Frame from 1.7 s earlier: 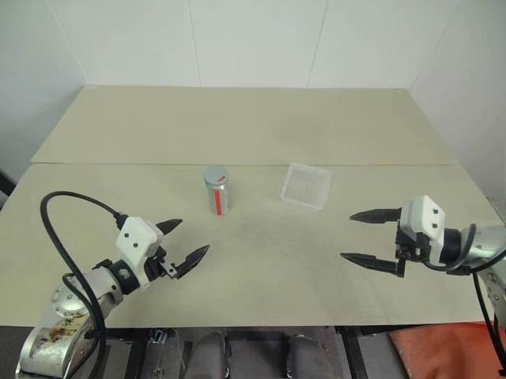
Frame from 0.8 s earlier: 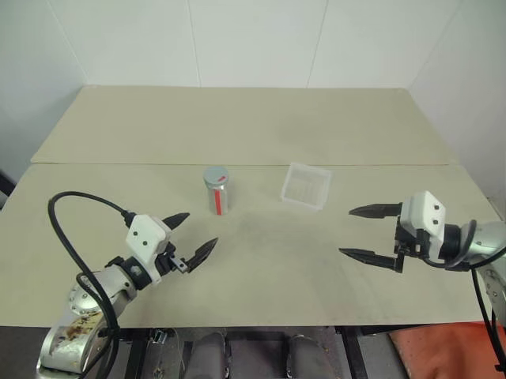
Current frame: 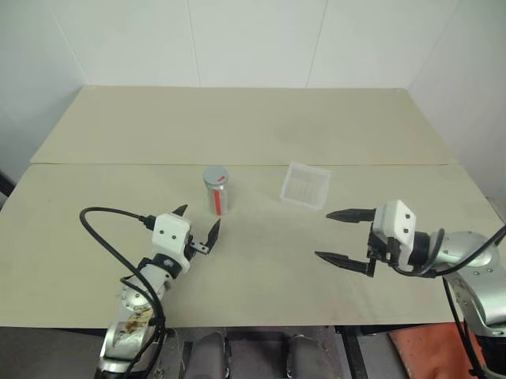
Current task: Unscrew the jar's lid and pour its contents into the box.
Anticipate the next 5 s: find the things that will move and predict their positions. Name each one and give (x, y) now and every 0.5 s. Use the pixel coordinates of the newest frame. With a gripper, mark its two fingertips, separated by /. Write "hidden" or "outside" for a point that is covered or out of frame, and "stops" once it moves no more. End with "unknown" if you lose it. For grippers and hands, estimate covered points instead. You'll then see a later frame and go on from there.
silver jar with red stripe: (217, 193) (217, 193) (217, 193) (218, 192) (220, 190) (233, 195) (251, 204) (253, 204) (255, 204) (255, 206) (256, 209)
gray lid with red arrow: (216, 175) (216, 175) (216, 175) (216, 175) (218, 173) (232, 176) (251, 186) (255, 185) (257, 186) (257, 189) (256, 193)
left gripper: (187, 205)/(221, 219) (195, 197)/(228, 209) (203, 189)/(234, 199) (207, 185)/(235, 192) (210, 185)/(235, 190) (226, 190)/(251, 199) (244, 197)/(266, 215) (247, 196)/(267, 216) (247, 196)/(268, 217) (248, 199)/(269, 220) (249, 202)/(270, 223)
right gripper: (326, 216)/(315, 252) (325, 214)/(313, 249) (325, 212)/(312, 247) (326, 211)/(312, 244) (326, 206)/(312, 241) (310, 190)/(293, 225) (279, 171)/(259, 206) (265, 169)/(243, 201) (257, 171)/(236, 197) (255, 174)/(237, 201) (253, 178)/(239, 205)

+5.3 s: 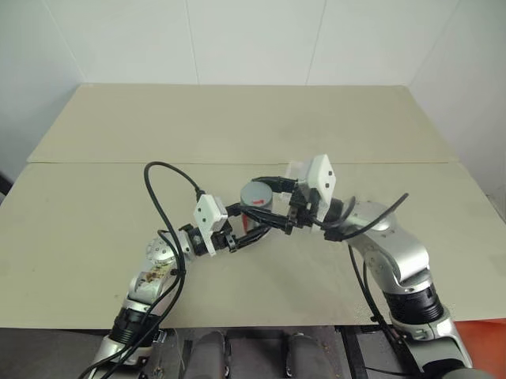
silver jar with red stripe: (256, 211) (259, 219) (263, 221) (263, 222) (262, 215) (260, 207) (261, 209) (262, 210) stops
gray lid with red arrow: (256, 195) (260, 205) (268, 209) (266, 210) (264, 202) (262, 193) (263, 195) (264, 197) (264, 198) (262, 199) (260, 199)
left gripper: (250, 204)/(271, 225) (253, 210)/(274, 235) (258, 213)/(276, 240) (257, 215)/(276, 241) (255, 208)/(276, 232) (253, 200)/(276, 222) (254, 201)/(277, 224) (255, 203)/(278, 225) stops
right gripper: (251, 180)/(240, 208) (246, 191)/(244, 221) (246, 198)/(250, 229) (244, 187)/(251, 230) (249, 180)/(249, 223) (254, 169)/(246, 209) (256, 174)/(249, 211) (257, 180)/(253, 212) (255, 181)/(257, 214) (250, 182)/(260, 216) (246, 183)/(262, 217)

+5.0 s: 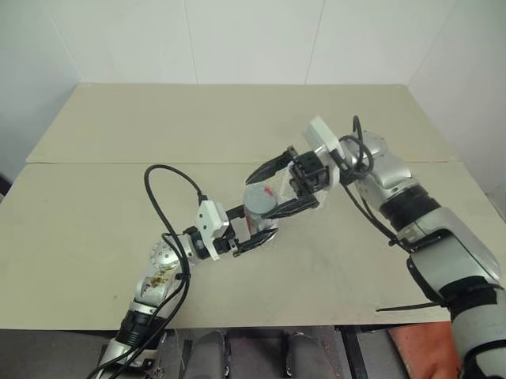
right gripper: (246, 183)/(262, 217) (270, 173)/(282, 214) (277, 171)/(272, 216) (260, 167)/(251, 210) (256, 168)/(246, 211) (261, 169)/(251, 211) (272, 171)/(263, 212) (282, 167)/(272, 208) (264, 171)/(256, 216) (252, 170)/(244, 213) (256, 172)/(247, 214)

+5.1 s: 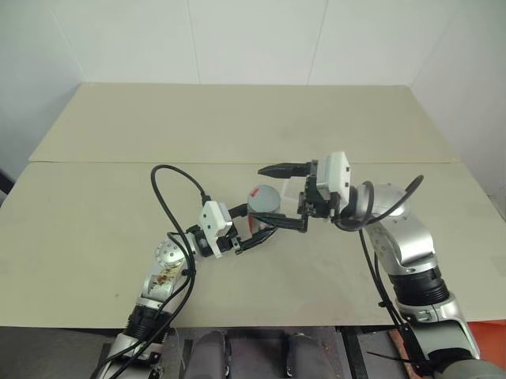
gray lid with red arrow: (263, 200) (263, 199) (262, 198) (260, 200) (263, 201) (263, 201) (263, 201) (263, 202) (264, 201) (299, 197) (354, 205)
right gripper: (258, 172)/(248, 214) (266, 174)/(257, 214) (275, 174)/(265, 215) (284, 170)/(274, 209) (284, 175)/(275, 215) (275, 177)/(268, 218) (263, 180)/(257, 221) (260, 184)/(256, 219) (260, 185)/(256, 215) (299, 184)/(289, 205) (361, 196)/(340, 208)

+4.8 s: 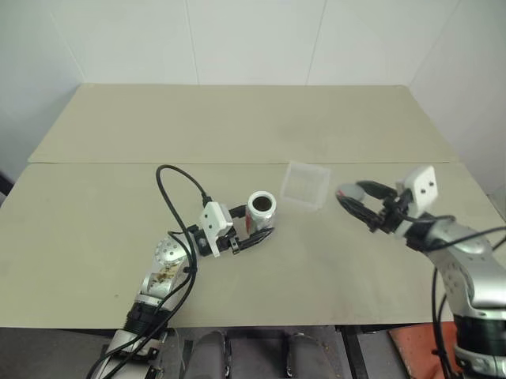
silver jar with red stripe: (260, 215) (262, 206) (266, 189) (275, 158) (289, 143) (298, 146) (295, 144) (283, 148) (302, 132) (311, 146) (287, 144)
gray lid with red arrow: (350, 193) (360, 223) (363, 235) (364, 236) (364, 236) (364, 236) (364, 236) (364, 236) (370, 237) (370, 237) (366, 234)
left gripper: (254, 205)/(274, 228) (257, 198)/(277, 218) (261, 180)/(277, 200) (273, 146)/(281, 170) (294, 125)/(286, 151) (311, 132)/(288, 149) (301, 123)/(289, 148) (279, 133)/(287, 158) (309, 112)/(293, 136) (325, 133)/(299, 145) (288, 137)/(289, 149)
right gripper: (356, 183)/(336, 195) (370, 214)/(346, 227) (376, 217)/(349, 234) (368, 202)/(339, 221) (364, 196)/(334, 215) (367, 195)/(335, 213) (365, 198)/(333, 216) (364, 198)/(333, 216) (364, 199)/(334, 217) (364, 205)/(333, 222) (361, 201)/(331, 219)

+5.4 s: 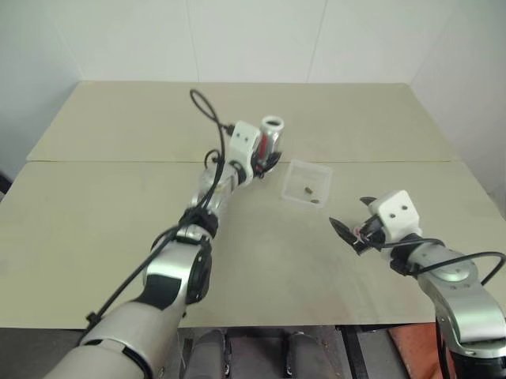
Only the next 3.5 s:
silver jar with red stripe: (269, 142) (246, 166) (243, 177) (242, 181) stops
left gripper: (259, 141)/(281, 152) (236, 166)/(260, 172) (233, 176)/(256, 183) (221, 191)/(244, 204) (206, 206)/(228, 228) (191, 221)/(212, 253) (155, 227)/(174, 262) (151, 217)/(169, 251)
right gripper: (359, 199)/(329, 217) (350, 198)/(321, 217) (347, 196)/(318, 216) (351, 202)/(324, 224) (356, 209)/(333, 235) (361, 216)/(341, 246) (386, 223)/(372, 261) (368, 215)/(351, 252)

